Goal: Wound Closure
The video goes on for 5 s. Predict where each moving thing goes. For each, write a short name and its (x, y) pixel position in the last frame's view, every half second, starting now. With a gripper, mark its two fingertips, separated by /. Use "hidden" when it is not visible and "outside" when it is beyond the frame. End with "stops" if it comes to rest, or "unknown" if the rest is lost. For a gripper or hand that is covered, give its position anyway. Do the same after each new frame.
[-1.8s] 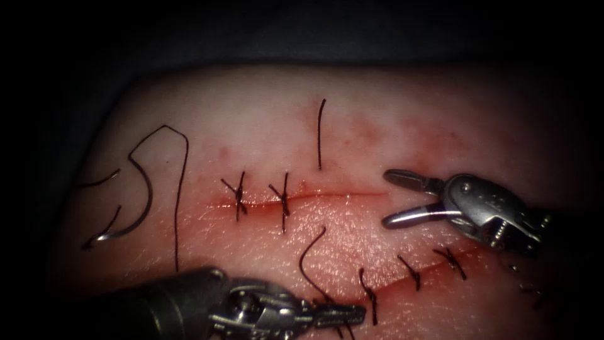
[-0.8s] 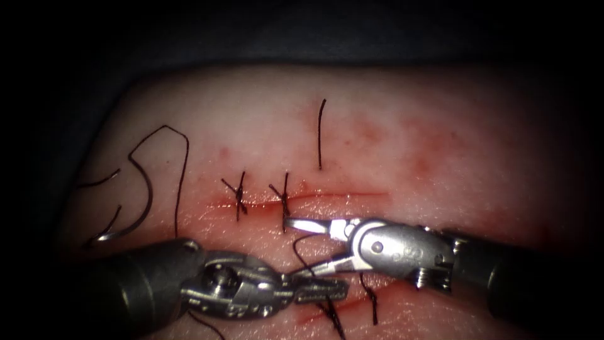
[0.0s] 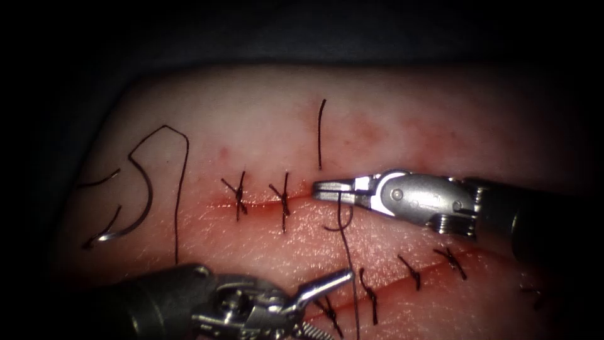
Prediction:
black suture thread: (257, 232) (258, 229) (258, 227) (255, 226) (241, 220) (226, 215) (226, 214) (230, 211) (238, 214) (242, 220) (238, 222)
left gripper: (351, 274)/(338, 339) (359, 290)/(344, 339) (364, 308)/(350, 339) (341, 323)/(341, 331) (268, 283)/(269, 291) (195, 242)/(197, 251) (196, 230)/(198, 240) (223, 193)/(224, 203) (278, 190)/(278, 199) (309, 196)/(309, 205) (292, 170)/(292, 181)
right gripper: (313, 186)/(313, 195) (320, 162)/(320, 171) (326, 144)/(326, 152) (331, 147)/(331, 155) (351, 154)/(351, 163) (372, 161)/(372, 171) (306, 143)/(307, 151) (269, 161)/(270, 169) (253, 152)/(252, 185) (250, 148)/(251, 204) (261, 184)/(273, 234)

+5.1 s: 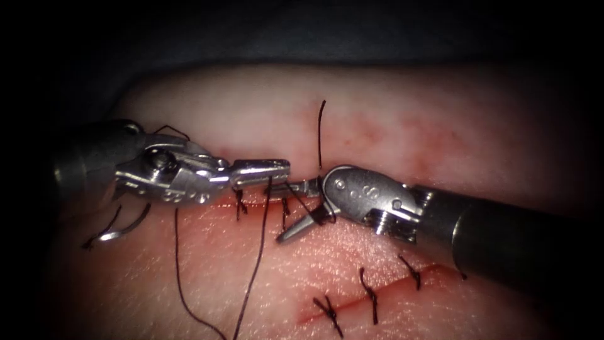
black suture thread: (237, 223) (238, 220) (245, 223) (247, 224) (250, 224) (253, 224) (255, 220) (254, 217) (249, 211) (243, 204) (240, 193)
left gripper: (289, 165)/(289, 176) (303, 147)/(302, 157) (294, 164)/(293, 174) (307, 184)/(306, 193) (322, 191)/(321, 200) (337, 190)/(337, 199) (344, 169)/(344, 177) (338, 169)/(337, 178) (320, 133)/(320, 142) (300, 86)/(300, 94) (297, 51)/(297, 59)
right gripper: (263, 191)/(277, 240) (268, 203)/(297, 248) (304, 208)/(308, 216) (292, 178)/(292, 210) (299, 155)/(292, 195) (318, 137)/(301, 174) (328, 114)/(309, 147) (323, 100)/(316, 111) (319, 135)/(315, 142) (316, 182)/(312, 189) (318, 207)/(313, 214)

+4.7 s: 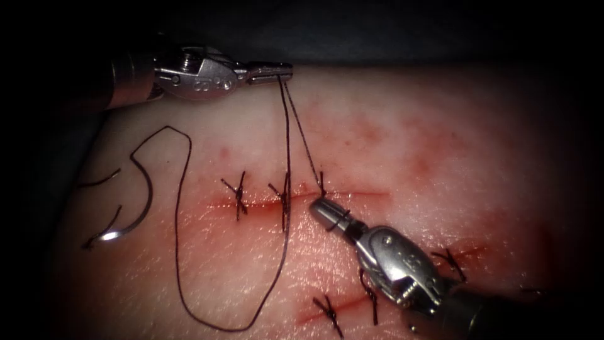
black suture thread: (241, 201) (239, 188) (238, 175) (236, 168) (239, 176) (239, 193) (235, 213) (234, 227) stops
left gripper: (293, 67)/(293, 76) (300, 41)/(300, 48) (308, 14)/(308, 21) (310, 2)/(311, 9) (302, 25)/(303, 32) (293, 79)/(293, 87) (285, 141)/(283, 151) (284, 191)/(280, 202) (288, 190)/(285, 201) (288, 171)/(285, 182) (290, 157)/(286, 167)
right gripper: (315, 201)/(311, 208) (319, 211)/(314, 218) (323, 221)/(318, 227) (322, 231)/(317, 238) (315, 249)/(299, 271) (306, 237)/(289, 262) (297, 200)/(289, 214) (280, 161)/(279, 169) (271, 151)/(273, 160) (285, 165)/(288, 173) (298, 212)/(319, 229)

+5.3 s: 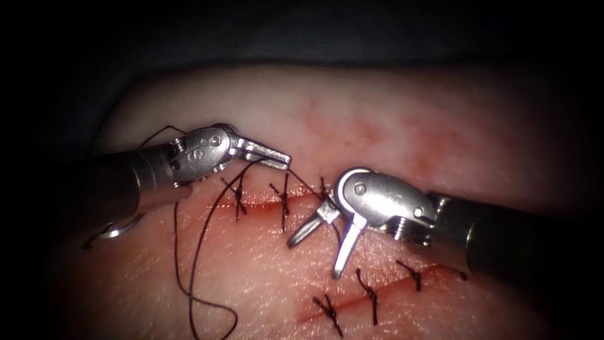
black suture thread: (236, 232) (238, 234) (236, 238) (236, 242) (242, 248) (243, 249) stops
curved suture needle: (132, 203) (132, 203) (132, 203) (133, 207) (129, 192) (130, 190) (130, 191) (129, 194) hidden hidden hidden
left gripper: (291, 158)/(287, 168) (291, 163)/(287, 173) (287, 189)/(284, 198) (285, 274)/(281, 283) (292, 339)/(287, 339) outside outside outside outside outside (299, 185)/(294, 198)
right gripper: (290, 245)/(336, 277) (308, 253)/(352, 278) (320, 234)/(327, 240) (313, 216)/(321, 222) (311, 191)/(317, 196) (309, 184)/(316, 190) (306, 180)/(313, 186) (303, 175)/(311, 180) (325, 166)/(330, 173) (346, 157)/(349, 166) (357, 166)/(358, 175)

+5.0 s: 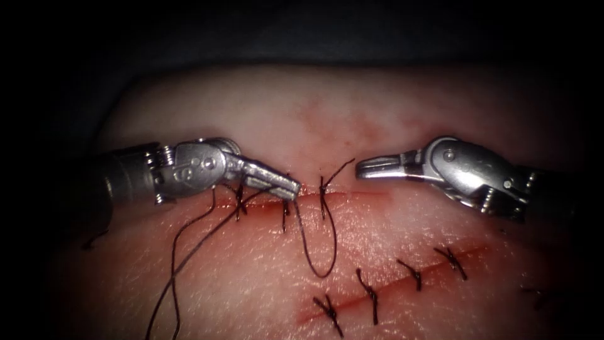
black suture thread: (240, 253) (241, 244) (244, 241) (247, 244) (250, 247) (256, 249) (259, 250) (259, 250) (259, 249) (245, 241) (243, 210)
left gripper: (299, 185)/(294, 198) (320, 160)/(315, 171) (327, 151)/(323, 162) (330, 177)/(327, 188) (333, 203)/(331, 214) (342, 215)/(339, 225) (347, 217)/(344, 228) (345, 222)/(342, 233) (343, 224)/(339, 234) (308, 159)/(306, 169) (301, 72)/(300, 80)
right gripper: (357, 166)/(358, 175) (302, 186)/(303, 194) (294, 192)/(293, 202) (318, 168)/(309, 185) (342, 144)/(325, 168) (358, 151)/(338, 174) (353, 156)/(338, 172) (341, 155)/(326, 170) (335, 156)/(330, 162) (324, 176)/(319, 182) (316, 200)/(311, 207)

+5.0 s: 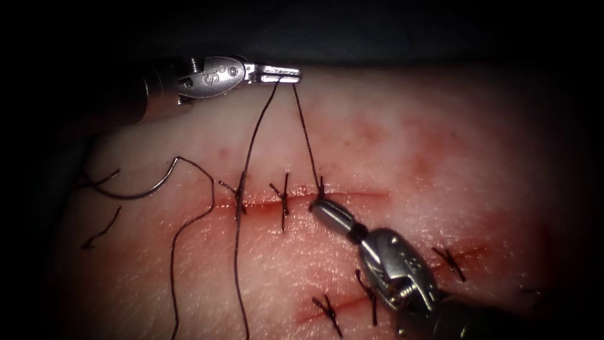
black suture thread: (243, 210) (240, 189) (238, 189) (229, 206) (214, 225) (212, 236) (210, 241) (211, 246) (216, 249) (222, 250) (213, 248)
left gripper: (301, 72)/(300, 80) (297, 22)/(297, 29) (294, 26)/(295, 34) (268, 72)/(268, 80) (243, 126)/(242, 137) (241, 181)/(239, 194) (245, 203)/(242, 216) (253, 224)/(250, 238) (261, 246)/(256, 261) (270, 266)/(264, 282) (250, 245)/(244, 260)
right gripper: (316, 200)/(311, 207) (322, 208)/(316, 214) (330, 206)/(320, 218) (345, 211)/(320, 251) (368, 178)/(348, 221) (328, 174)/(310, 216) (312, 164)/(295, 211) (295, 155)/(281, 207) (280, 150)/(266, 202) (273, 151)/(258, 202) (277, 159)/(262, 211)

